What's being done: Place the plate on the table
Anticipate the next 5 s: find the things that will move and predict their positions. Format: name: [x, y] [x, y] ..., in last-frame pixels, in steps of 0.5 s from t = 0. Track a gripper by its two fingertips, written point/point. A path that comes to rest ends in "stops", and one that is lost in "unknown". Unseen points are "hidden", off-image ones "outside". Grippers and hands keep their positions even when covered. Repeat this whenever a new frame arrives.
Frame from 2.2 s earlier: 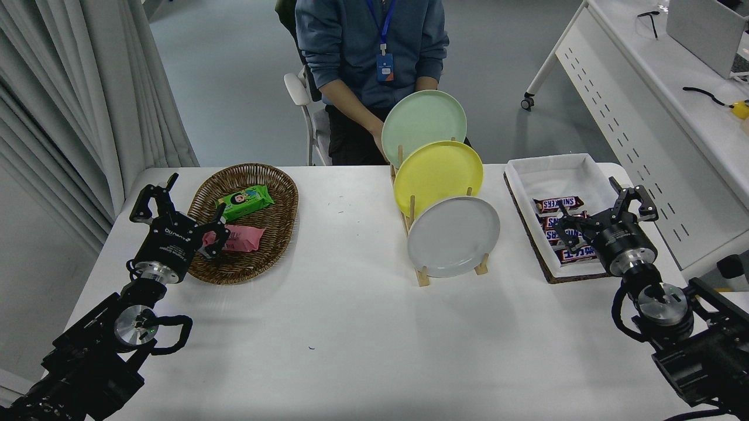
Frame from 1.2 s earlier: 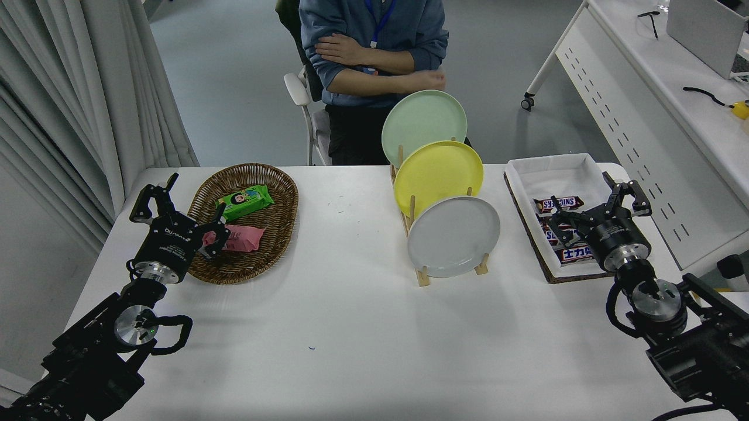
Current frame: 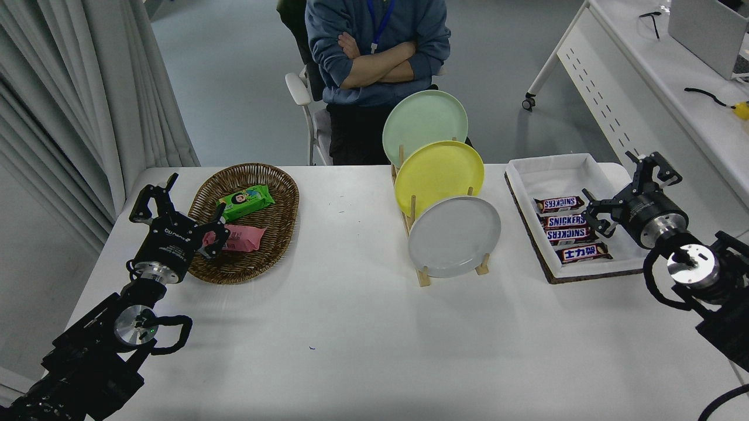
robot's right gripper: [635, 156]/[594, 189] [631, 148]/[603, 190] [605, 156]/[589, 201] [568, 177]/[558, 224] [547, 168]/[532, 216] [525, 174]/[508, 219] [489, 168]/[476, 215] [480, 166]/[476, 210] [483, 169]/[480, 200] [469, 178]/[465, 204] [461, 184]/[459, 204]

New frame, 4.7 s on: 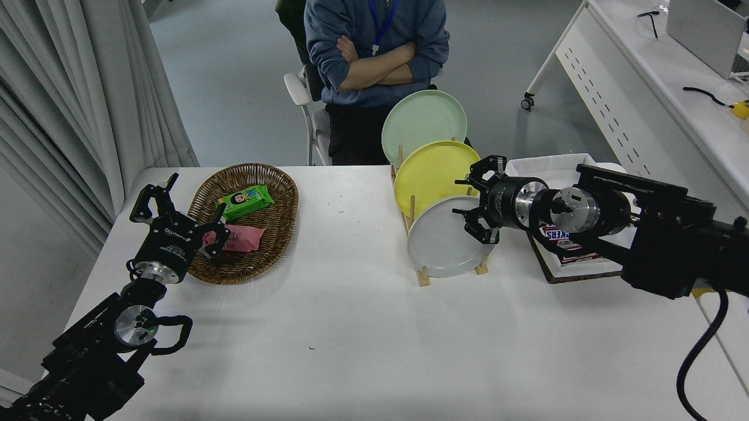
grey plate: [453, 236] [453, 236] [453, 236] [453, 236] [453, 236] [453, 236] [453, 236] [450, 225] [447, 166] [425, 141] [379, 186]
robot's right gripper: [463, 182]/[460, 202] [464, 184]/[461, 204] [468, 182]/[466, 198] [467, 186]/[466, 197] [466, 188]/[465, 195] [470, 190]/[468, 196] [474, 190]/[473, 192] [472, 187]/[472, 187] [475, 114]/[475, 114] [462, 78]/[462, 78] [422, 149]/[422, 149]

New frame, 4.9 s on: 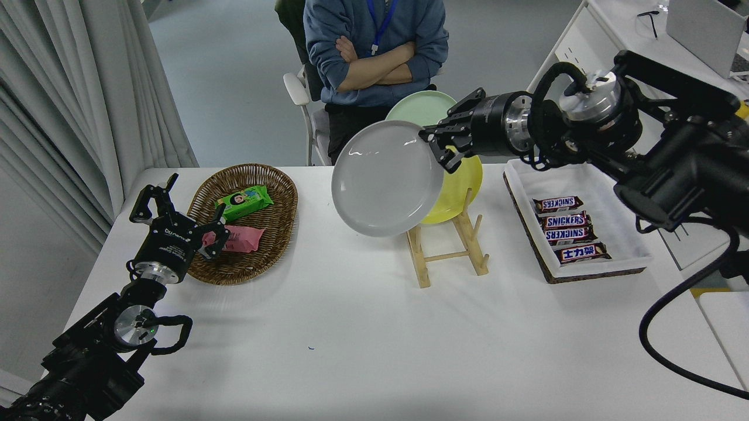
grey plate: [387, 178] [343, 217] [361, 314] [375, 347] [378, 346] [373, 334] [369, 333] [366, 334] [369, 335] [377, 341] [375, 341]
robot's right gripper: [429, 134]/[429, 134] [391, 189]/[391, 189] [401, 273]/[401, 273] [417, 321]/[417, 321] [418, 308]/[418, 308] [414, 302]/[414, 302] [413, 303]/[413, 303] [409, 308]/[409, 308] [425, 288]/[396, 314] [391, 246]/[364, 278] [411, 144]/[383, 183]

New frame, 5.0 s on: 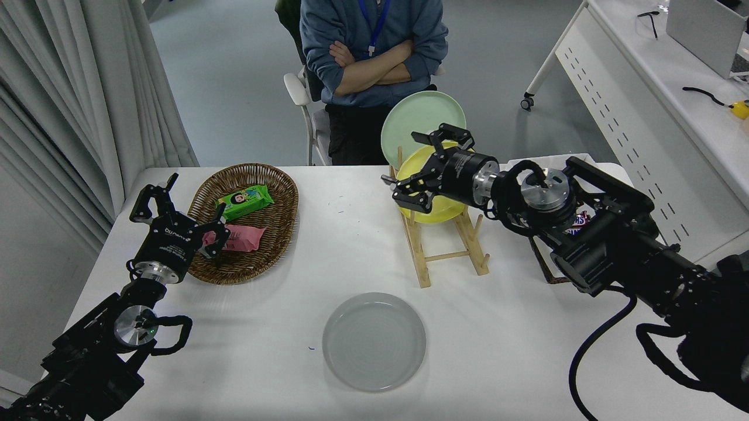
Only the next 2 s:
robot's right gripper: [416, 138]/[387, 177] [520, 103]/[482, 139] [585, 150]/[542, 179] [608, 173]/[561, 198] [615, 181]/[569, 206]

